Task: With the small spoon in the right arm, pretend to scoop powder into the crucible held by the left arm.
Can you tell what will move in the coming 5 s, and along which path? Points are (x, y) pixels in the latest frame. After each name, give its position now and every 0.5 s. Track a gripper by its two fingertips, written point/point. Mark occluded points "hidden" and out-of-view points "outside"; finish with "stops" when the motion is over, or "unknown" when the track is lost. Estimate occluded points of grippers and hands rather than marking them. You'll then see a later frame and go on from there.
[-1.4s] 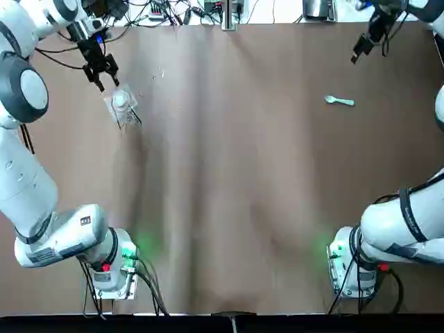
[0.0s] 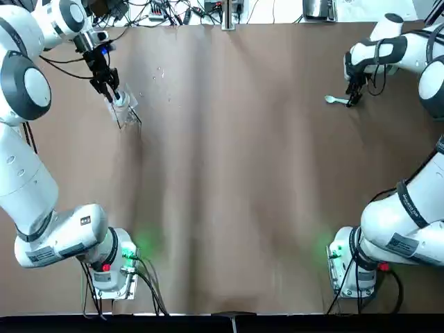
small white crucible: (121, 99) (121, 99) (121, 99) (125, 92) (132, 81) (164, 73) (188, 72) (191, 72) (192, 72) (194, 73) (200, 74)
small light blue spoon: (339, 101) (339, 101) (339, 101) (339, 100) (340, 99) (334, 93) (309, 98) (288, 108) (268, 117) (251, 122) (242, 106)
left gripper: (111, 102)/(119, 99) (112, 101)/(118, 98) (114, 100)/(117, 98) (118, 94)/(121, 92) (124, 84)/(127, 82) (155, 77)/(158, 74) (181, 76)/(183, 74) (185, 76)/(187, 74) (185, 77)/(188, 75) (187, 77)/(190, 75) (194, 79)/(196, 77)
right gripper: (348, 107)/(351, 99) (348, 106)/(350, 100) (348, 105)/(349, 100) (348, 104)/(350, 100) (350, 103)/(351, 99) (344, 99)/(346, 95) (319, 105)/(320, 101) (296, 115)/(298, 111) (274, 125)/(277, 122) (255, 130)/(258, 128) (245, 116)/(248, 113)

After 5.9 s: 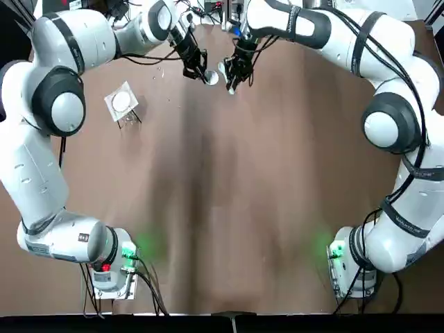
small white crucible: (211, 78) (211, 76) (212, 75) (211, 74) (203, 66) (172, 74) (141, 83) (120, 91) (119, 100) stops
small light blue spoon: (226, 78) (221, 76) (216, 74) (215, 73) (248, 74) (280, 80) (312, 87) (334, 93) (338, 100) stops
left gripper: (205, 83)/(207, 81) (205, 82)/(207, 80) (205, 80)/(207, 78) (204, 79)/(207, 77) (197, 71)/(200, 69) (165, 79)/(168, 77) (134, 87)/(137, 85) (112, 95)/(116, 93) (112, 102)/(115, 100) (111, 103)/(119, 97) (110, 95)/(121, 86)
right gripper: (228, 90)/(232, 89) (221, 88)/(222, 86) (214, 86)/(211, 83) (214, 81)/(211, 78) (253, 83)/(250, 80) (287, 87)/(286, 84) (322, 92)/(322, 88) (346, 97)/(347, 93) (350, 103)/(351, 98) (350, 94)/(350, 88) (344, 72)/(345, 64)

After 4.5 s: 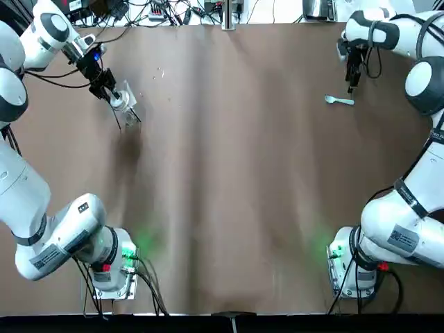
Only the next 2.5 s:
left gripper: (111, 103)/(119, 97) (110, 94)/(121, 85) (102, 70)/(118, 65) outside outside outside
right gripper: (350, 94)/(350, 87) (344, 71)/(345, 63) (351, 53)/(353, 43) (356, 40)/(364, 29) (359, 30)/(377, 21) (360, 25)/(384, 16)

